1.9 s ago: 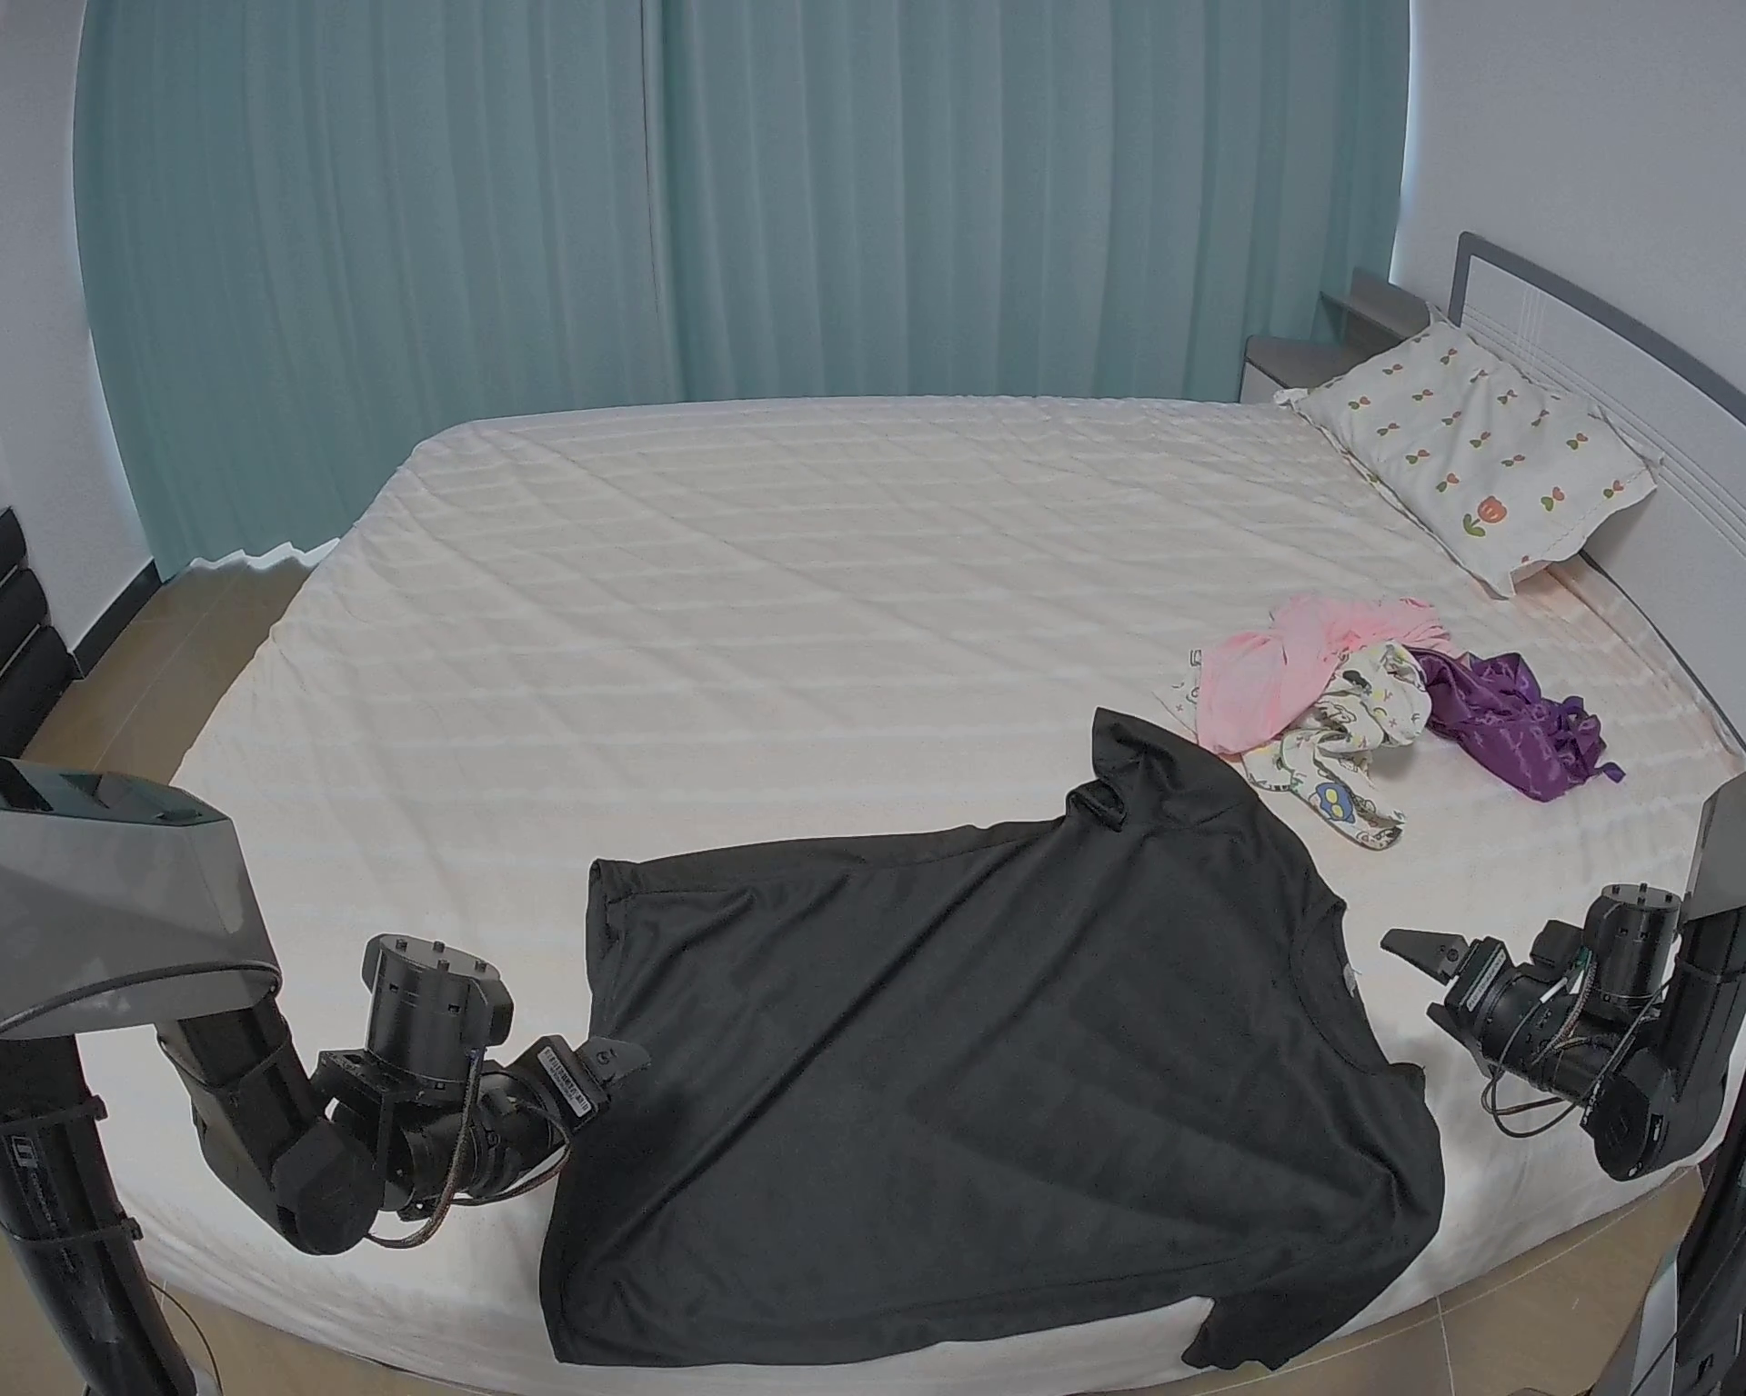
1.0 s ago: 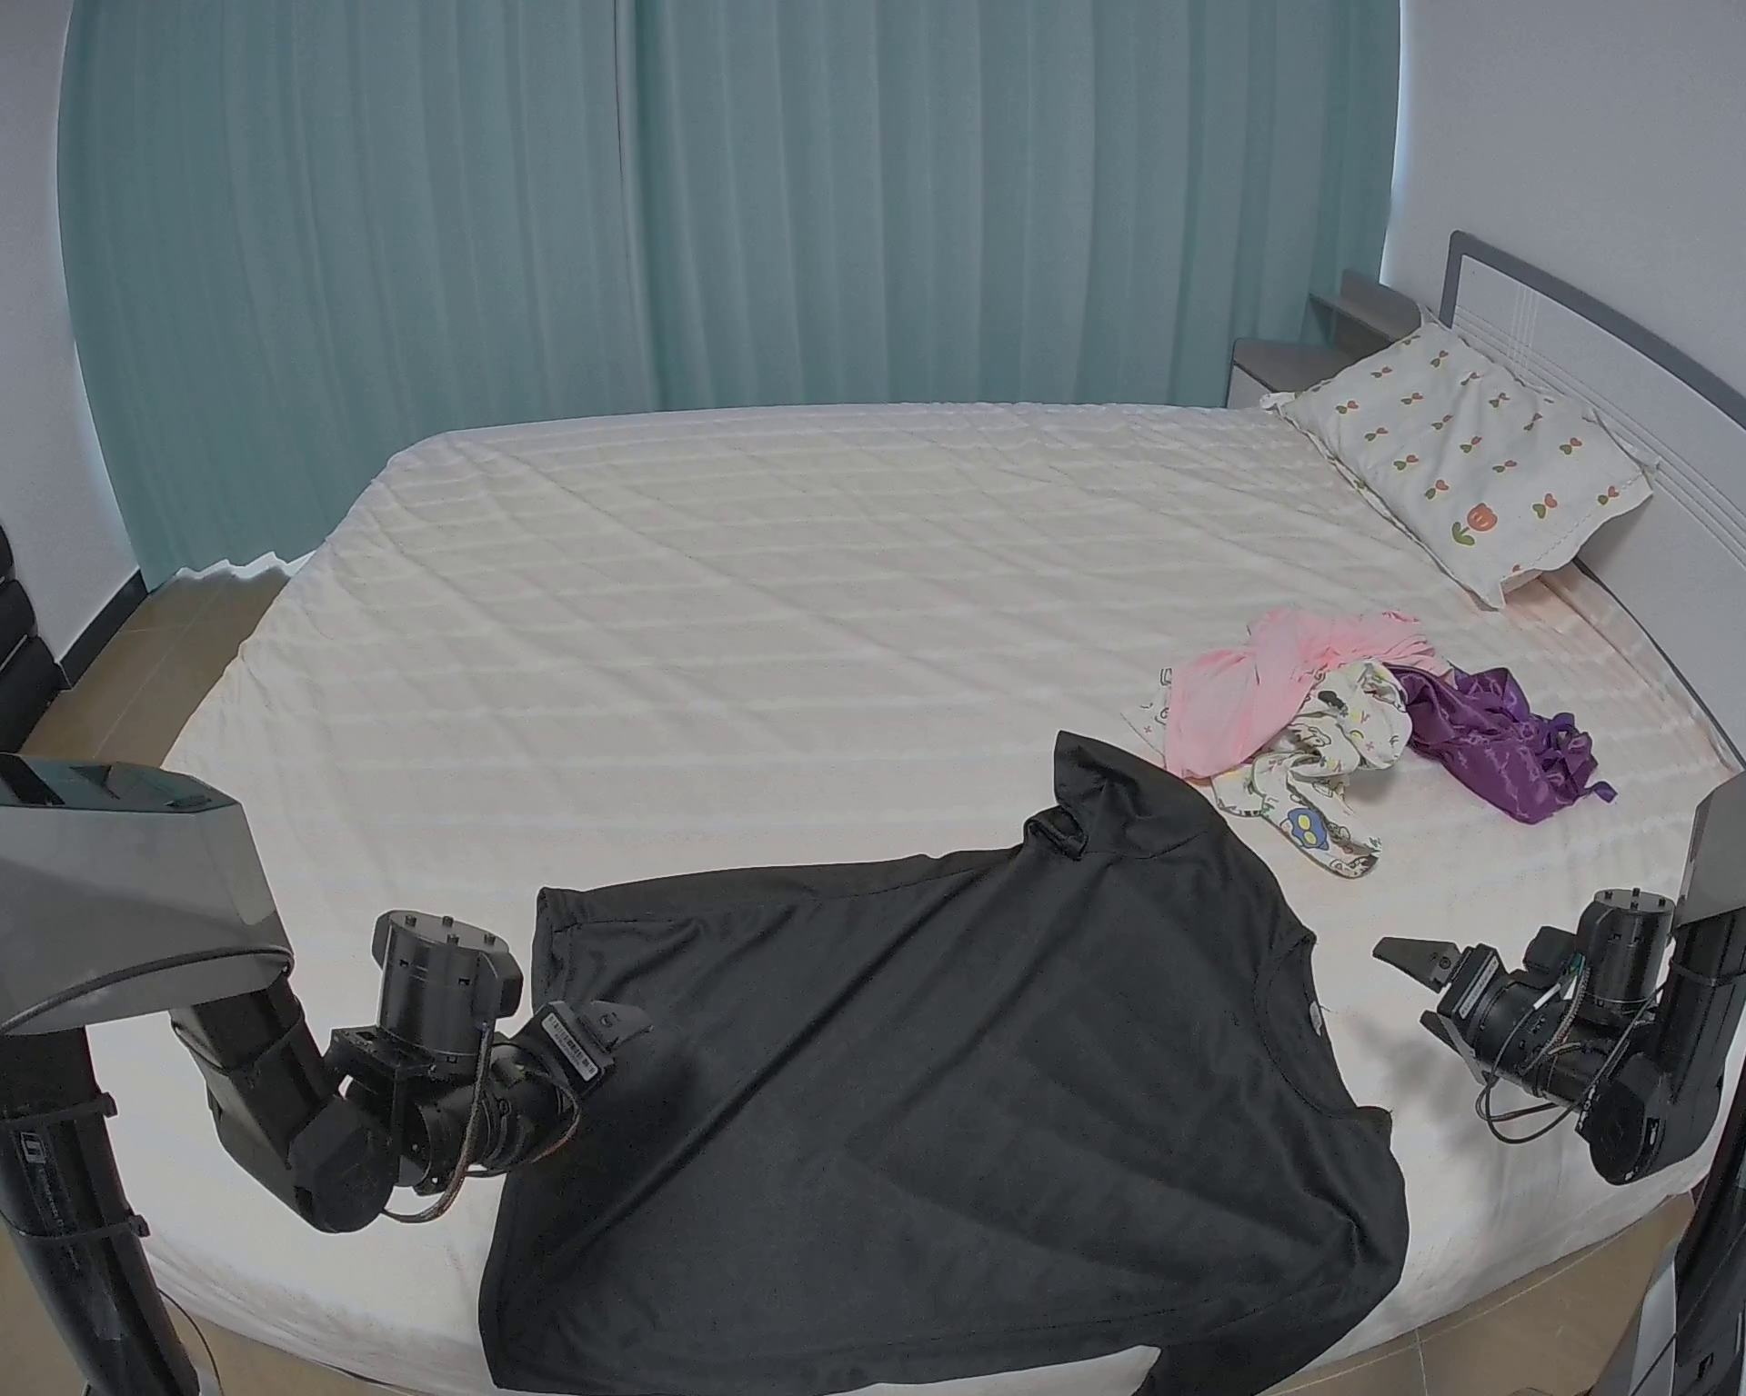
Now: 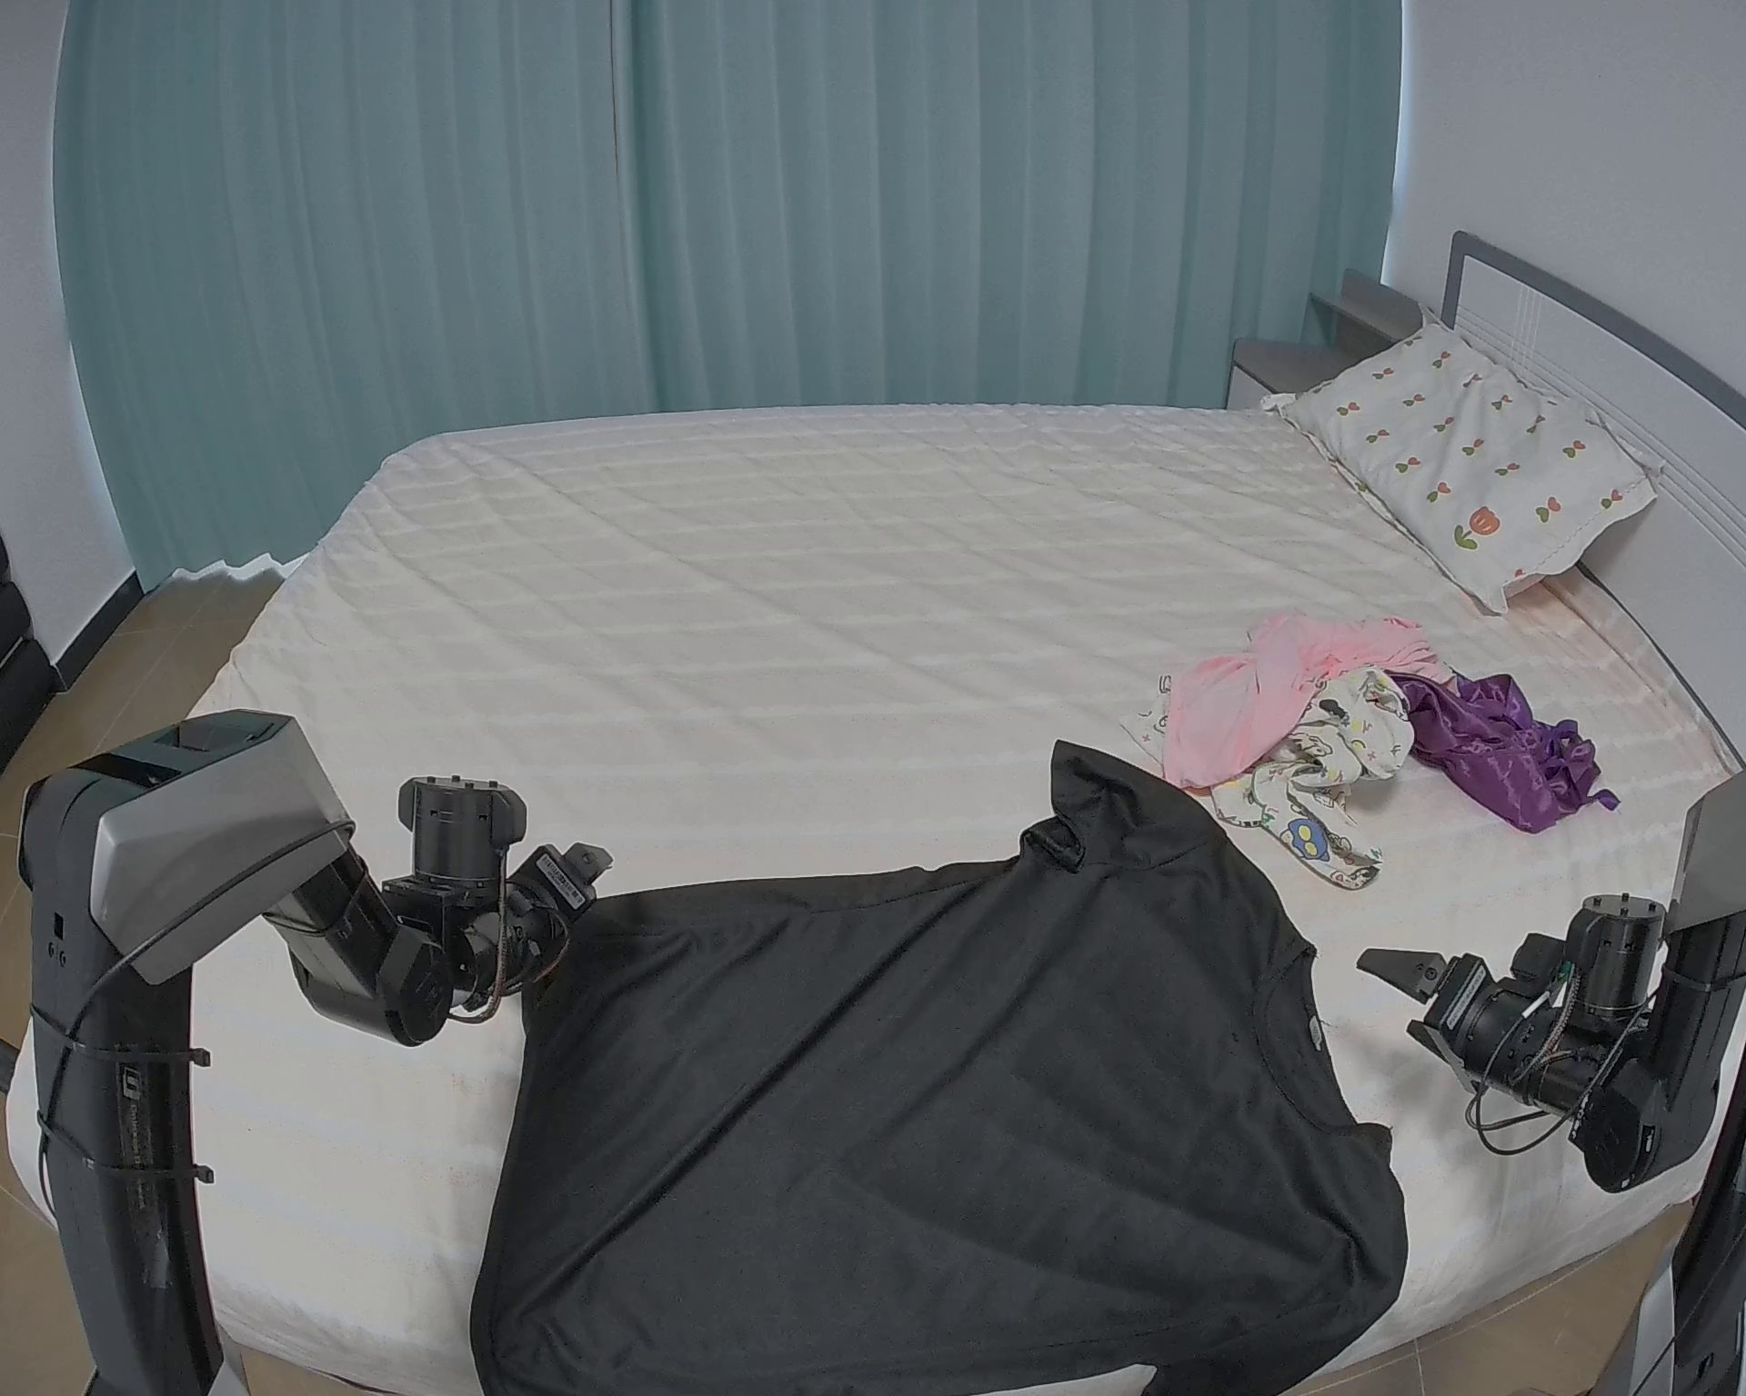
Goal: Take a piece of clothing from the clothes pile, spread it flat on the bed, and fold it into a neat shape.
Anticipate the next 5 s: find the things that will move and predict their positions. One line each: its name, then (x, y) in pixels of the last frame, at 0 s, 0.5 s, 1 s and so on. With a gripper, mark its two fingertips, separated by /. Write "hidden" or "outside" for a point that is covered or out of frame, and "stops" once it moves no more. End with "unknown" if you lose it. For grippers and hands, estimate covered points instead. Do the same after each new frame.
robot's left gripper: (527, 938)/(604, 861) (559, 908)/(564, 904) (526, 846)/(530, 841) (510, 845)/(514, 839) (469, 885)/(521, 793) (459, 869)/(509, 766) (474, 793)/(524, 695) (466, 817)/(548, 754) (433, 816)/(529, 772) (451, 925)/(527, 848) (473, 960)/(529, 868)
robot's right gripper: (1367, 957)/(1413, 1024) (1366, 959)/(1413, 1025) (1364, 960)/(1410, 1026) (1362, 963)/(1408, 1029) (1343, 929)/(1391, 993) (1205, 842)/(1270, 899) (1134, 822)/(1212, 867) (1133, 836)/(1214, 877) (1140, 837)/(1220, 879) (1127, 821)/(1214, 847) (1127, 807)/(1199, 827)

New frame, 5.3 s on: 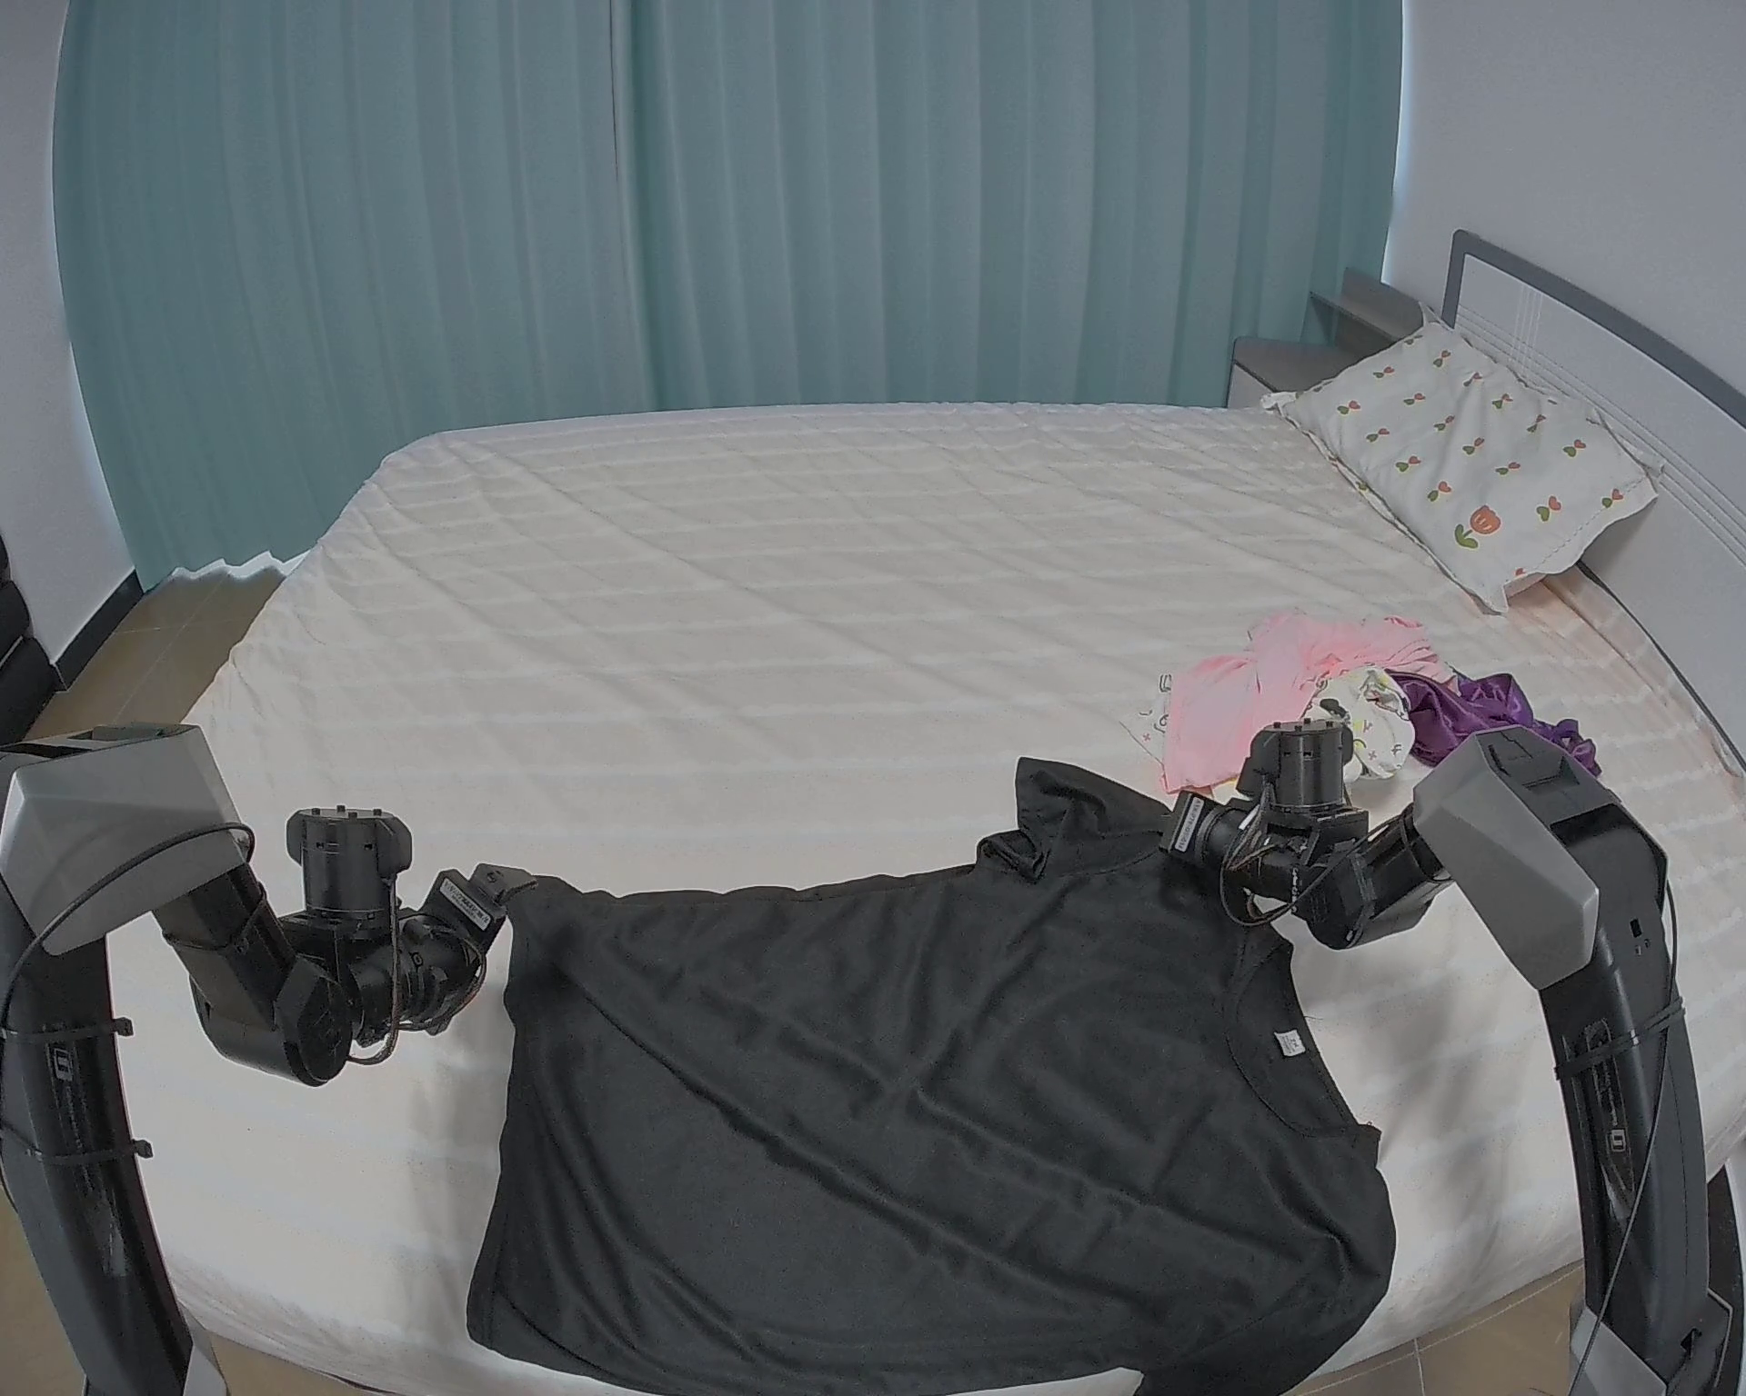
black T-shirt: (941, 1126) (947, 1121) (947, 1121) (947, 1121) (947, 1121) (949, 1108) (952, 1092) (954, 1081) (952, 1087) (952, 1091) (950, 1048)
robot's left gripper: (474, 976)/(527, 882) (469, 976)/(520, 881) (468, 944)/(519, 849) (489, 879)/(557, 798) (504, 899)/(578, 830) (552, 868)/(556, 865) (537, 847)/(541, 843) (535, 848)/(539, 844) (506, 880)/(572, 824) (453, 879)/(529, 806) (433, 1053)/(513, 974)
robot's right gripper: (1171, 822)/(1175, 824) (1219, 837)/(1223, 840) (1185, 790)/(1262, 830) (1185, 798)/(1264, 838) (1182, 819)/(1261, 858) (1166, 834)/(1246, 871) (1202, 822)/(1207, 824) (1215, 715)/(1220, 718) (1175, 744)/(1248, 779) (1214, 785)/(1291, 829) (1282, 852)/(1350, 924)

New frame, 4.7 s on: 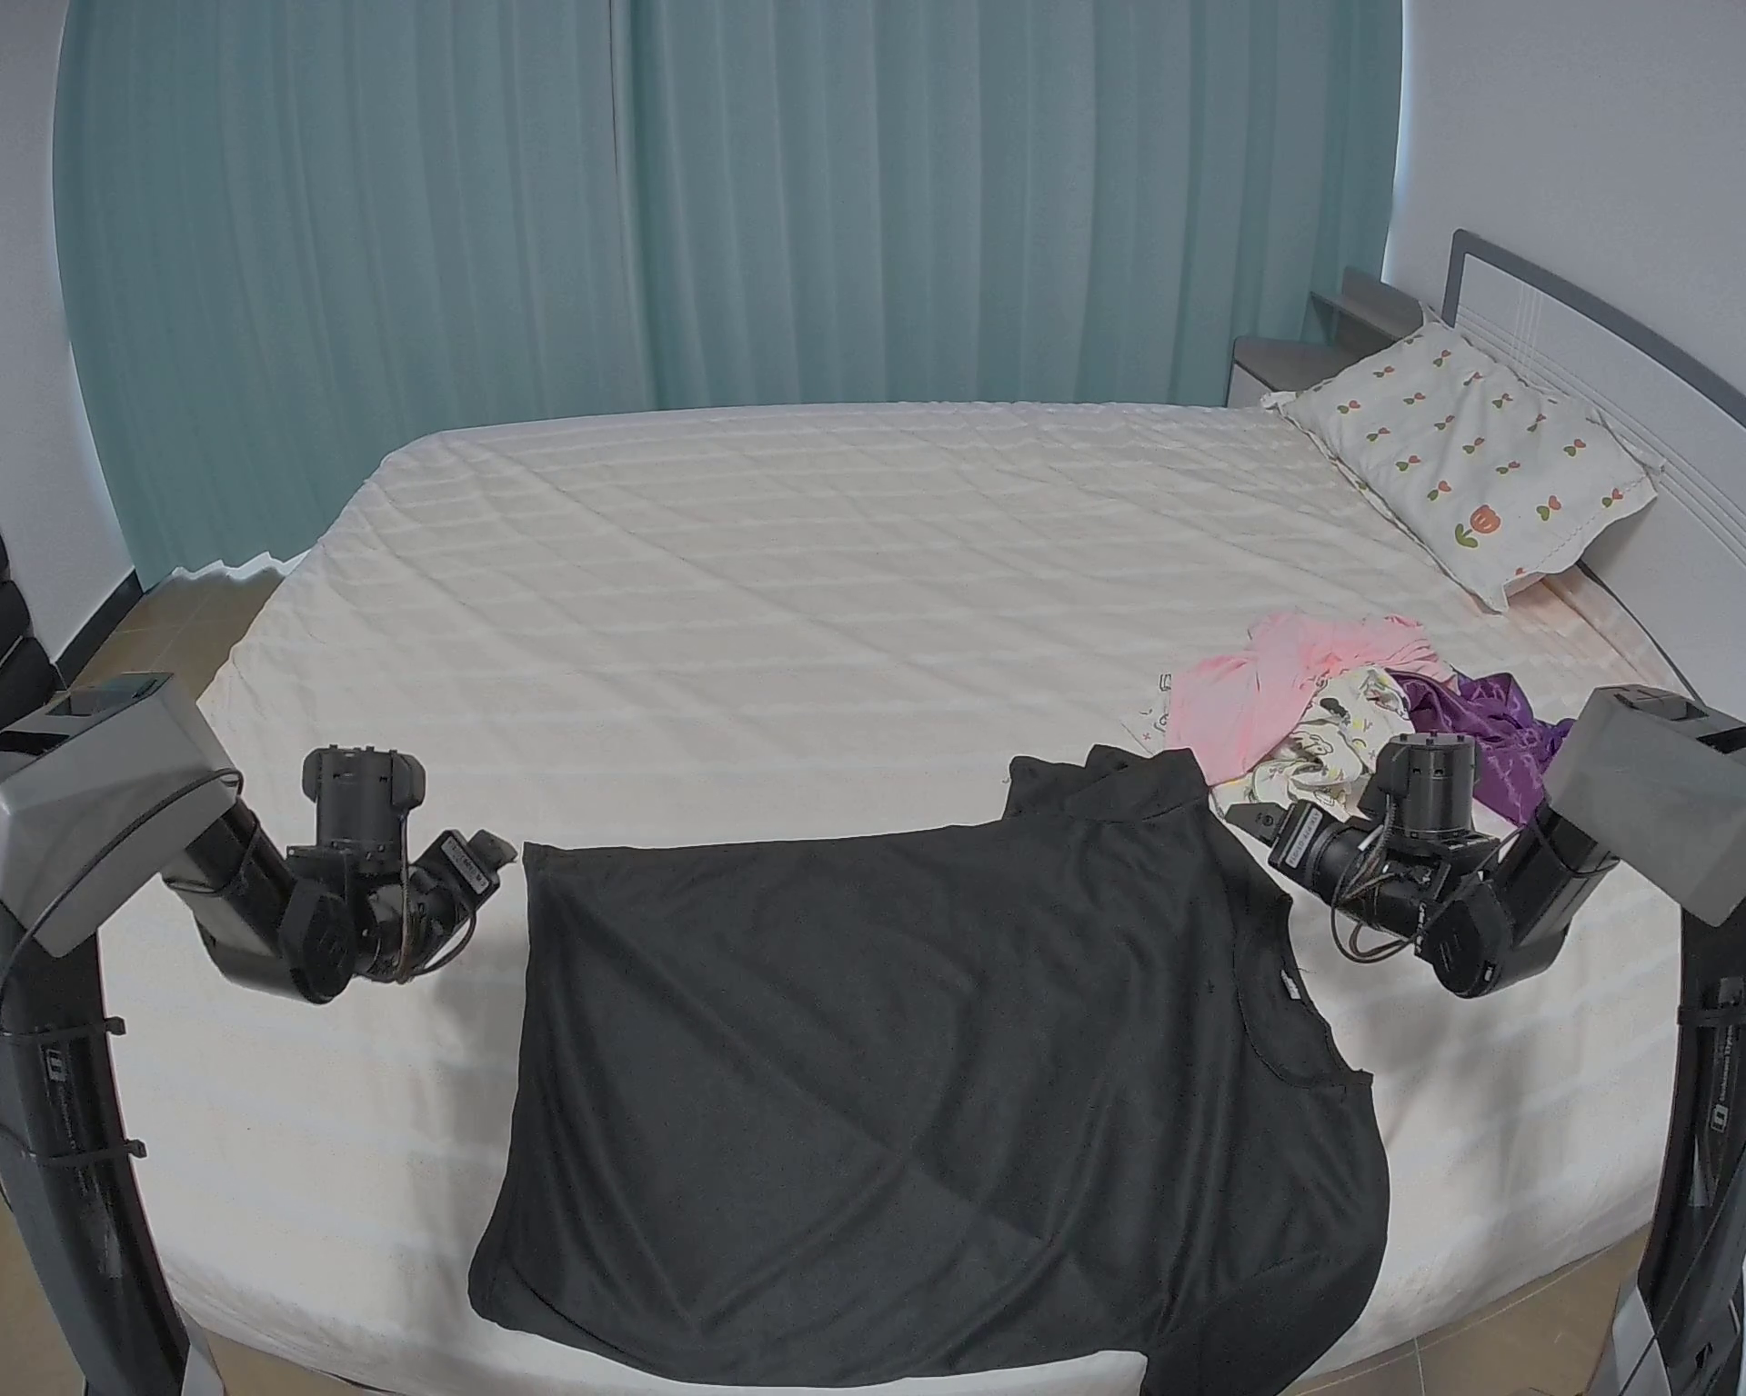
black T-shirt: (952, 1091) (949, 1020) (949, 960) (949, 957) (944, 957) (944, 957) (942, 948) (938, 935) stops
robot's left gripper: (435, 935)/(511, 856) (442, 1118)/(523, 1039) (481, 1150)/(567, 1077) (515, 1133)/(560, 1095) (514, 1146)/(519, 1141) (520, 1133)/(525, 1129) stops
robot's right gripper: (1235, 812)/(1311, 864) (1313, 901)/(1374, 980) (1321, 955)/(1381, 1035) (1315, 962)/(1375, 1040) (1314, 981)/(1375, 1056) (1305, 1040)/(1372, 1102) (1317, 1029)/(1322, 1035) (1308, 944)/(1313, 948) (1303, 931)/(1367, 986) (1252, 1113)/(1326, 1157) (1211, 1151)/(1297, 1180)

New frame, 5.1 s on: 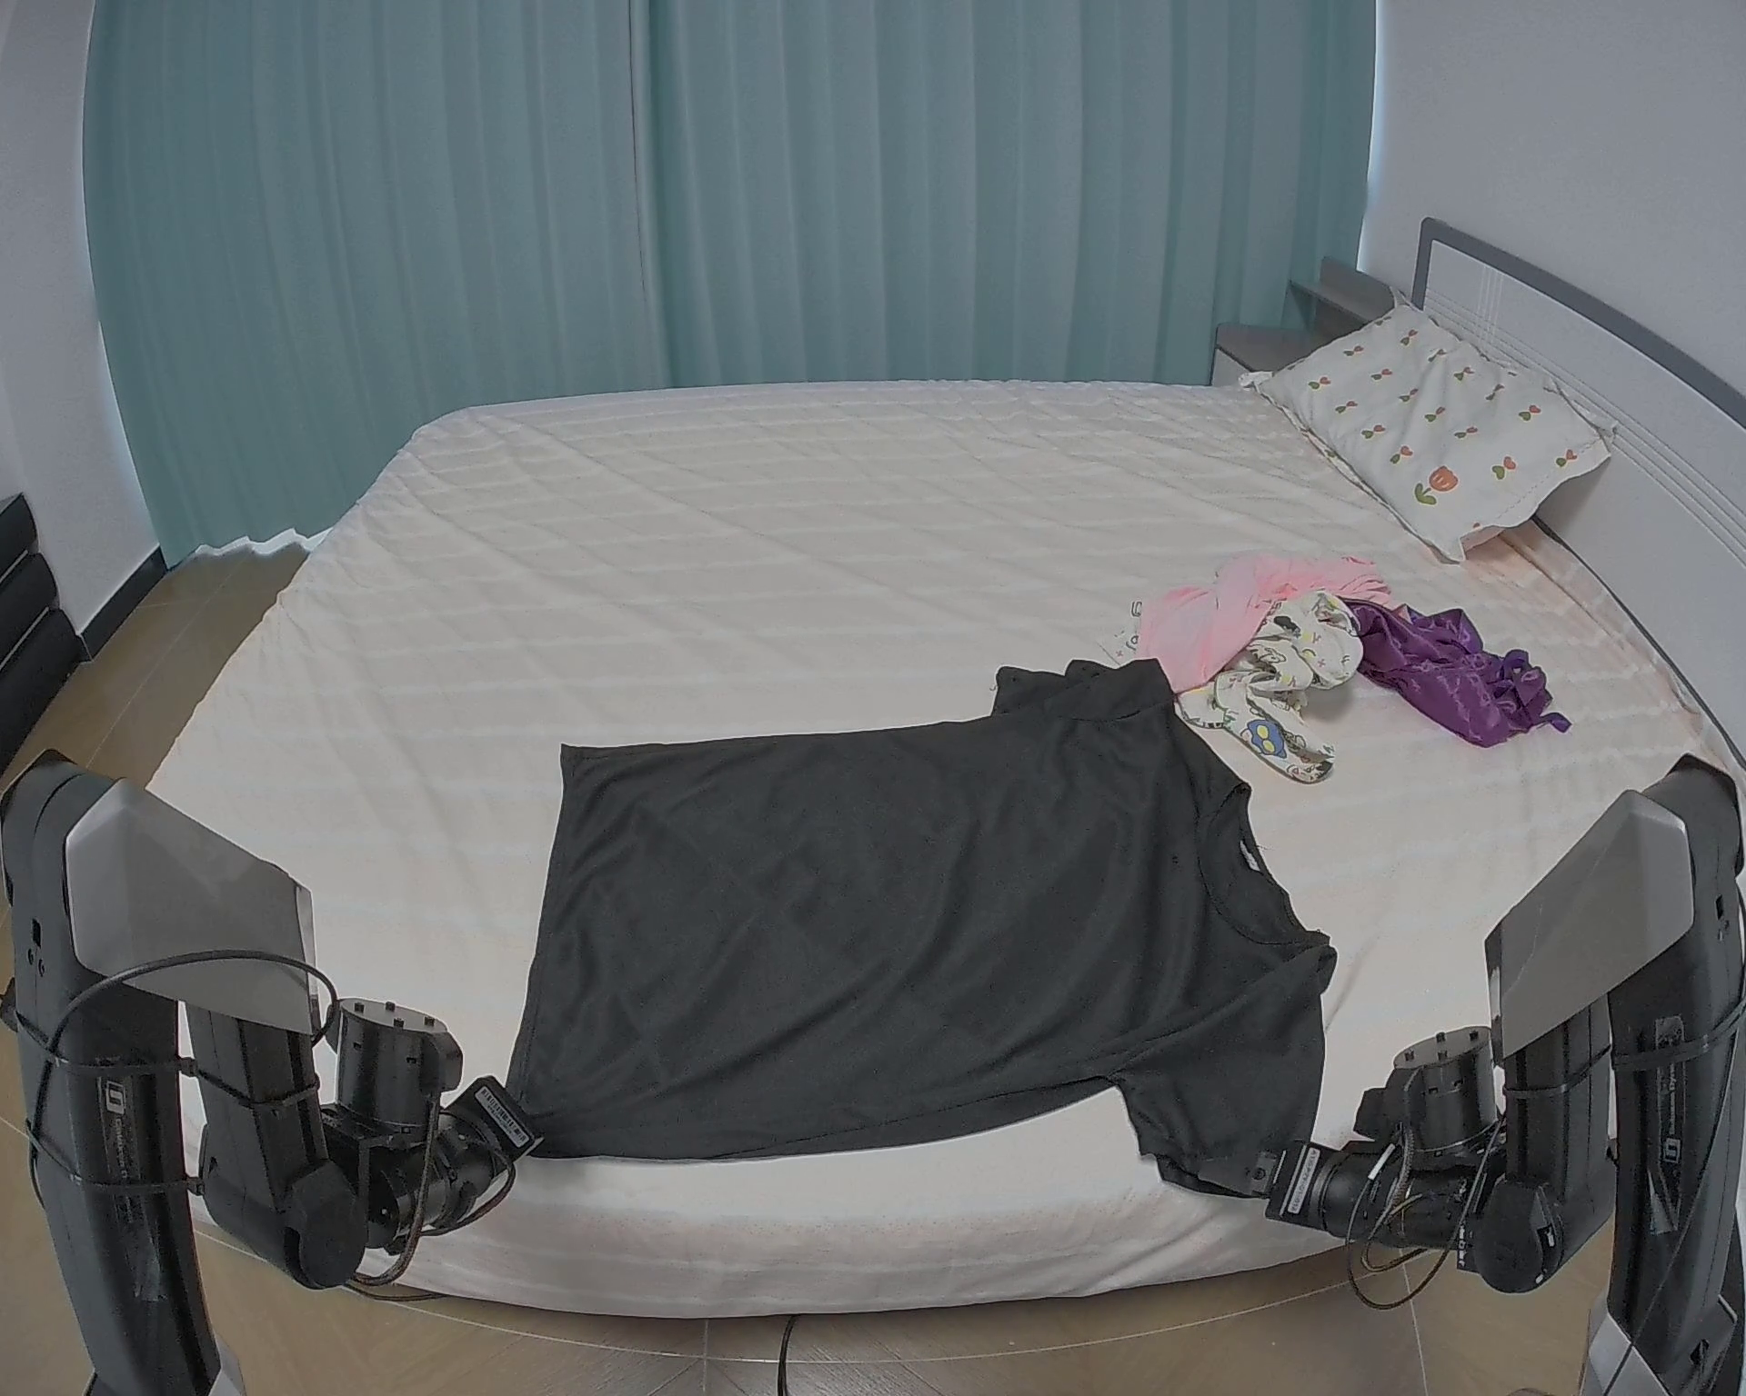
black T-shirt: (936, 933) (936, 933) (938, 937) (947, 952) (946, 979) (943, 993) (938, 998) (934, 1003) (933, 978) (930, 960) (929, 948)
robot's left gripper: (511, 1129)/(516, 1125) (512, 1129)/(516, 1125) (511, 1125)/(516, 1121) (504, 1126)/(508, 1122) (484, 1186)/(490, 1184) (479, 1214)/(486, 1212) (471, 1285)/(478, 1285) (476, 1185)/(483, 1183) (457, 1053)/(463, 1049) (468, 974)/(474, 970) (487, 945)/(492, 942)
robot's right gripper: (1209, 1166)/(1296, 1192) (1213, 1173)/(1281, 1192) (1301, 1176)/(1306, 1177) (1341, 1202)/(1346, 1202) (1365, 1238)/(1370, 1238) (1377, 1282)/(1382, 1281) (1394, 1306)/(1399, 1304) (1394, 1197)/(1400, 1196) (1384, 1014)/(1390, 1014) (1360, 912)/(1366, 913) (1321, 879)/(1326, 881)

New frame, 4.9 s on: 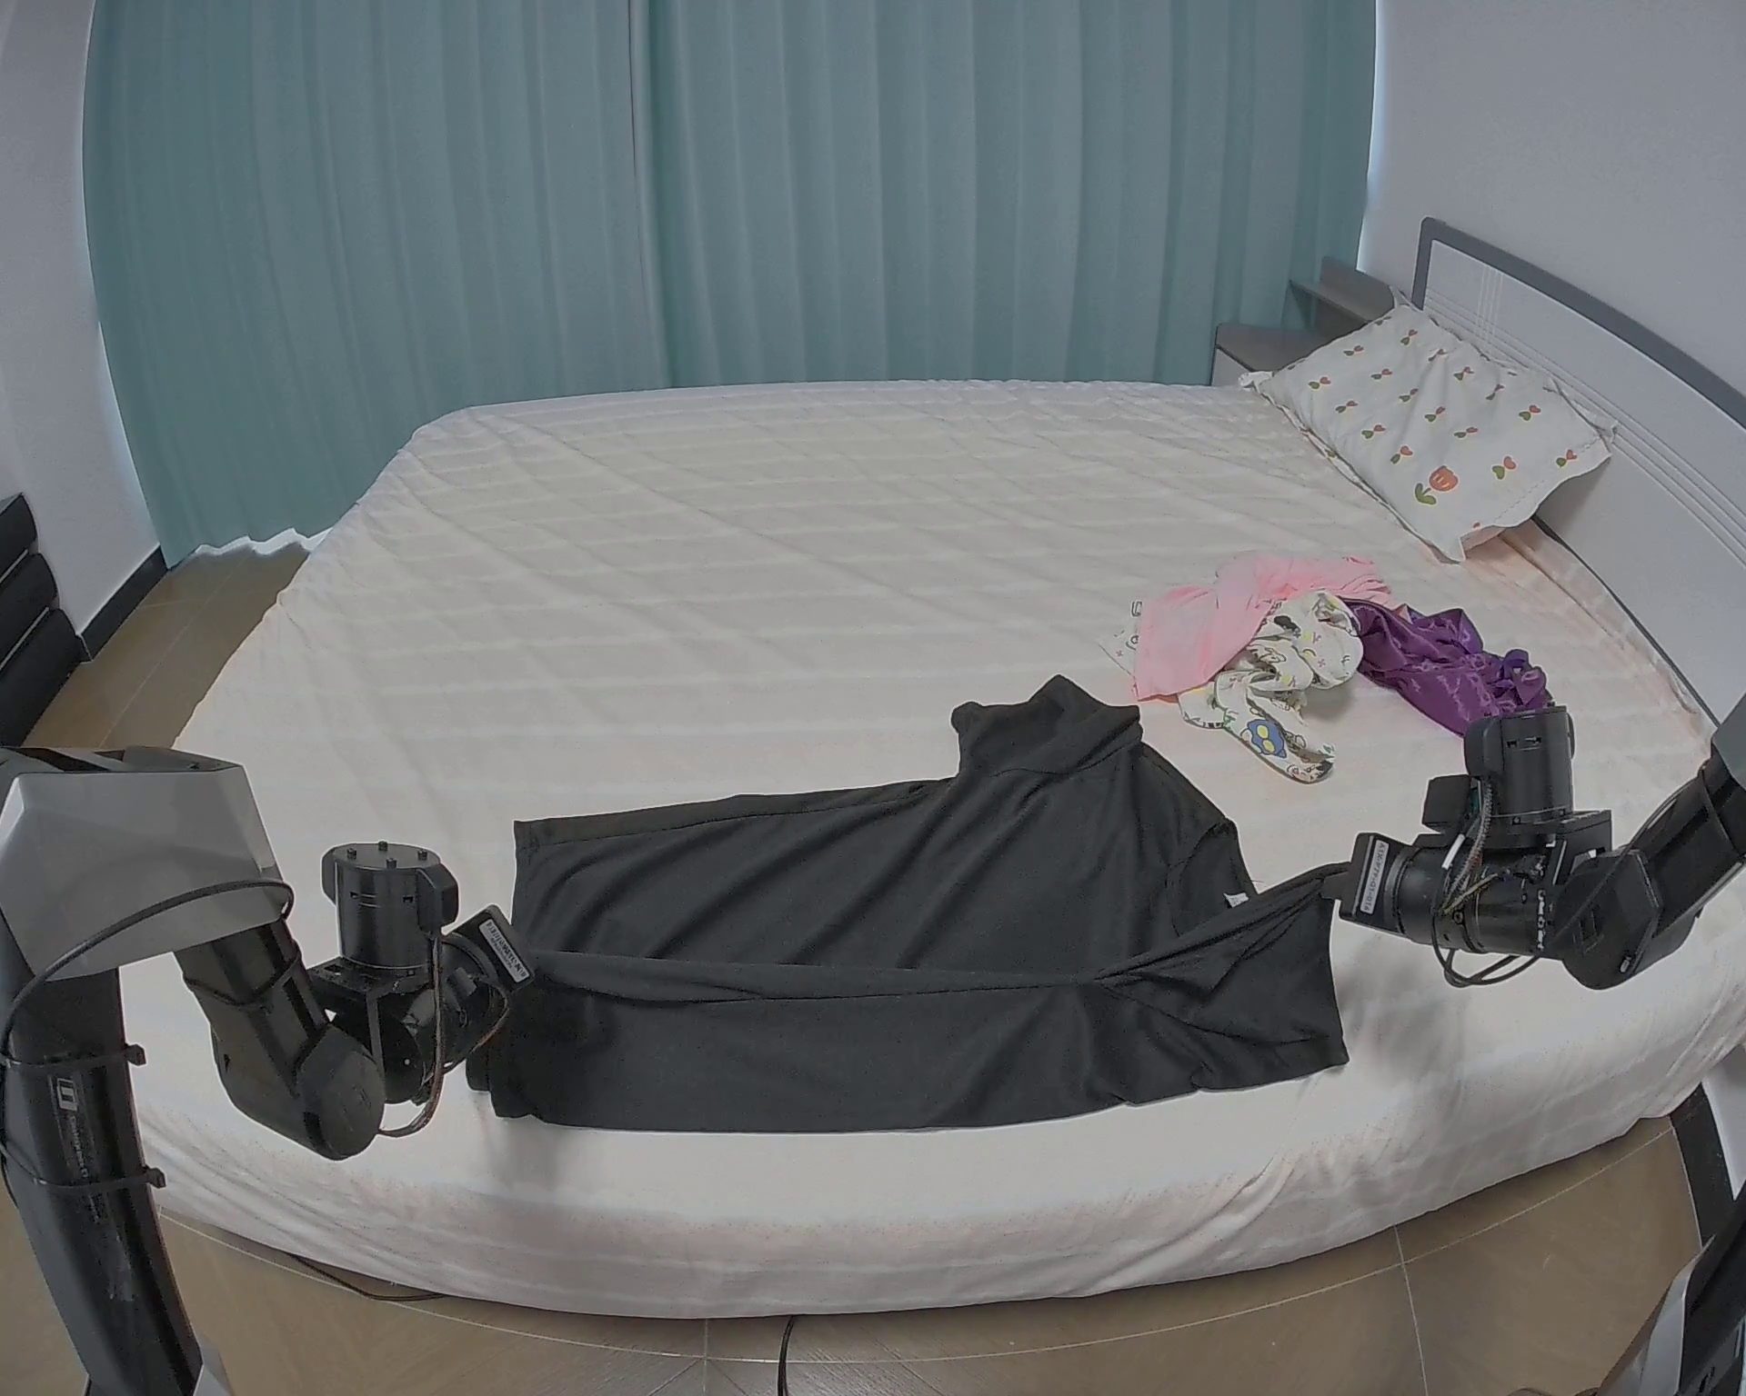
black T-shirt: (930, 949) (927, 946) (927, 946) (925, 946) (925, 949) (925, 949) (925, 958) (925, 968) (927, 1033) (927, 1050) (927, 1049)
robot's left gripper: (485, 943)/(491, 940) (493, 939)/(500, 934) (420, 964)/(503, 895) (409, 1040)/(484, 960) (419, 1071)/(488, 987) (446, 1081)/(512, 995) (443, 1080)/(504, 990) (439, 1081)/(497, 989) (444, 1023)/(504, 929) (478, 1014)/(567, 959) (507, 1031)/(543, 1016)
robot's right gripper: (1328, 886)/(1334, 888) (1305, 861)/(1310, 864) (1298, 878)/(1303, 880) (1307, 962)/(1312, 964) (1315, 1017)/(1339, 1027) (1272, 970)/(1362, 1012) (1250, 945)/(1326, 1004) (1245, 964)/(1323, 1021) (1250, 963)/(1327, 1018) (1247, 975)/(1324, 1028) (1247, 981)/(1324, 1033)

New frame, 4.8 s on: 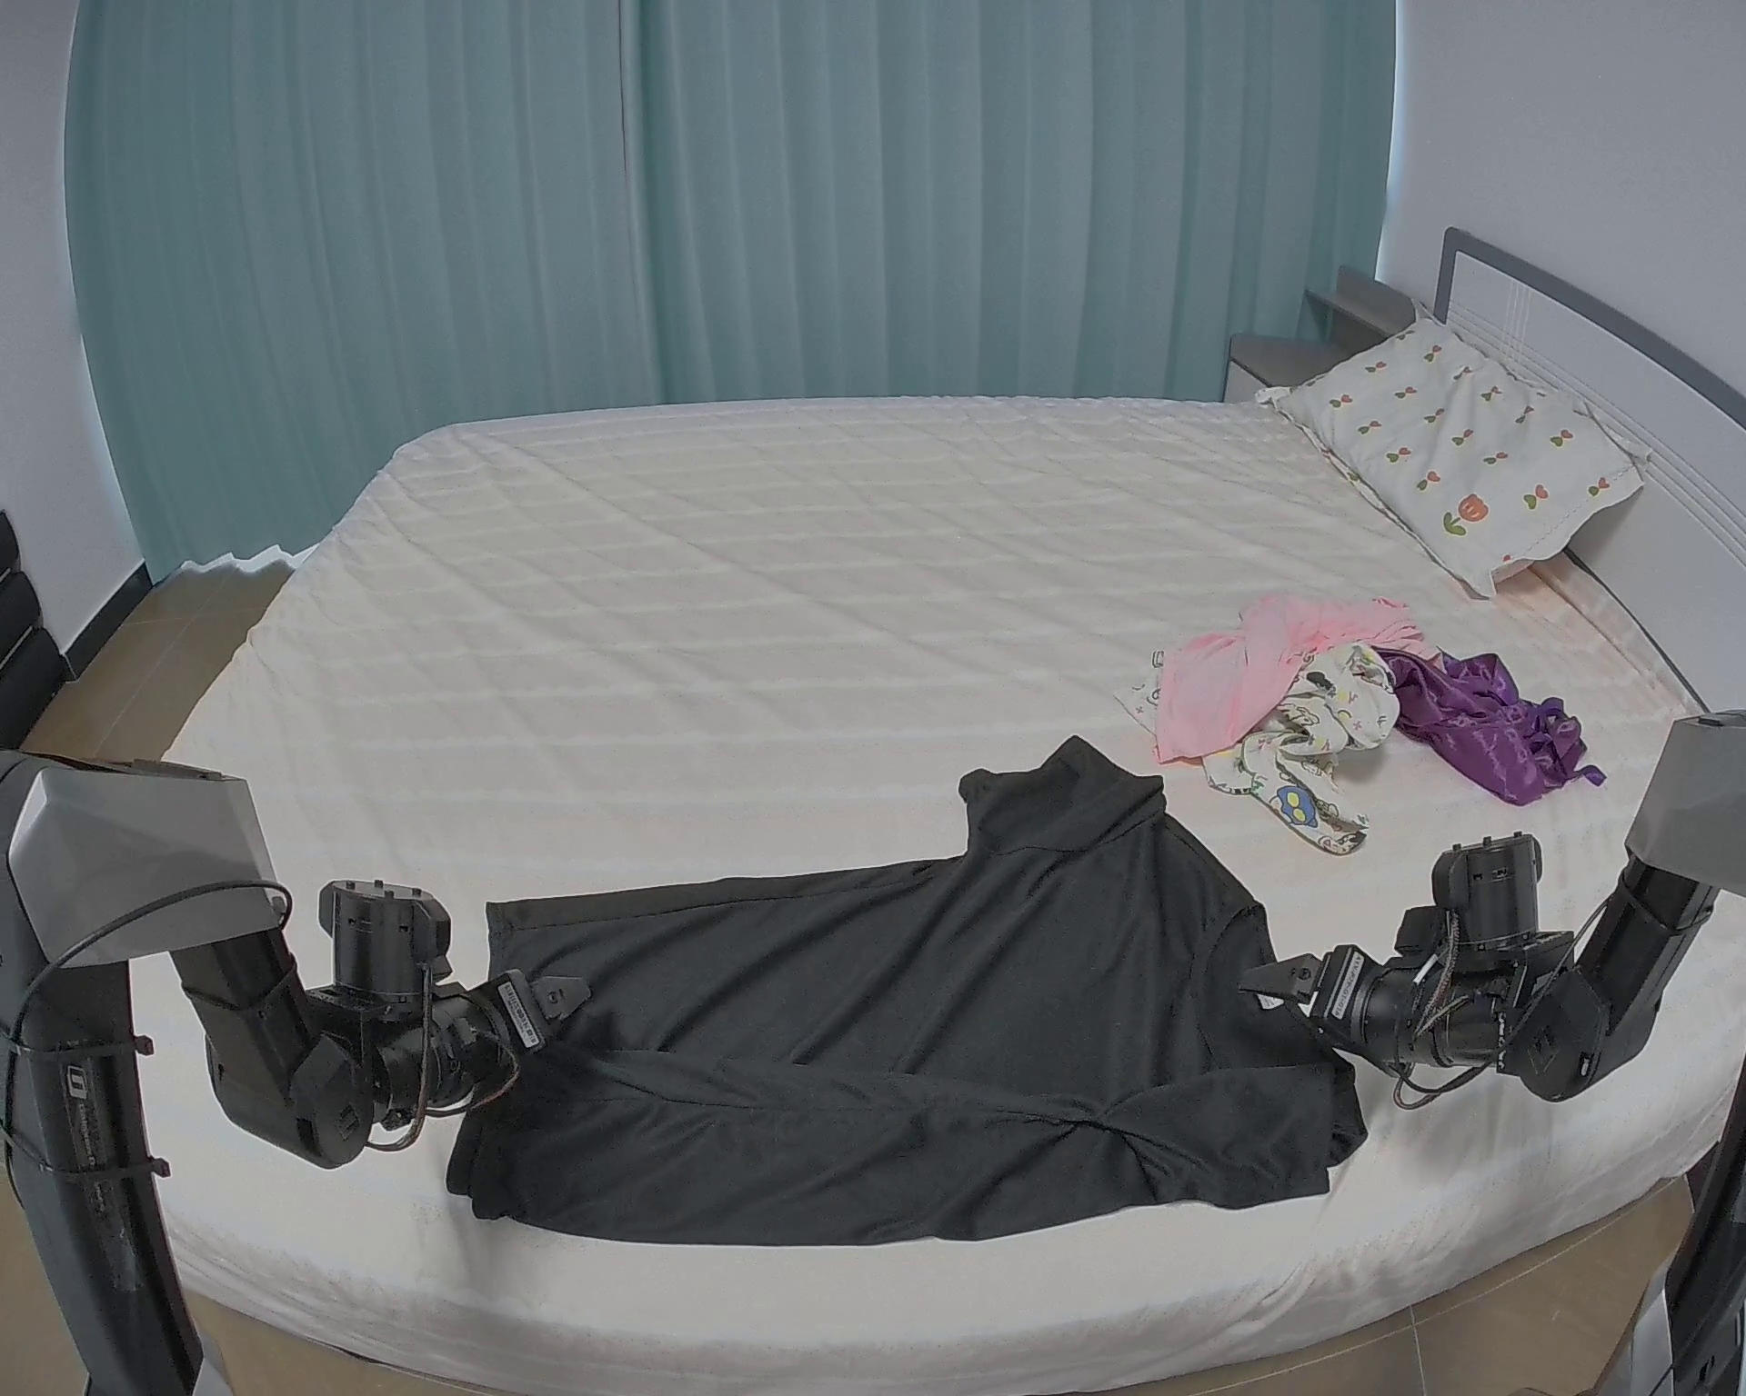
robot's left gripper: (486, 1033)/(579, 988) (520, 1034)/(525, 1032) (488, 1044)/(494, 1041) (469, 1037)/(475, 1034) (469, 1036)/(475, 1033) (460, 1044)/(467, 1041) (427, 1105)/(433, 1102) (397, 1191)/(404, 1189) (402, 1184)/(409, 1182) (436, 1117)/(443, 1114) (462, 1112)/(468, 1109)
robot's right gripper: (1247, 980)/(1324, 1033) (1248, 981)/(1325, 1033) (1243, 967)/(1321, 1002) (1229, 1007)/(1302, 1011) (1216, 1064)/(1269, 1057) (1258, 1053)/(1262, 1052) (1292, 1024)/(1296, 1023) (1316, 1062)/(1319, 1059) (1311, 1067)/(1314, 1065) (1290, 1034)/(1294, 1032) (1259, 1032)/(1263, 1031)

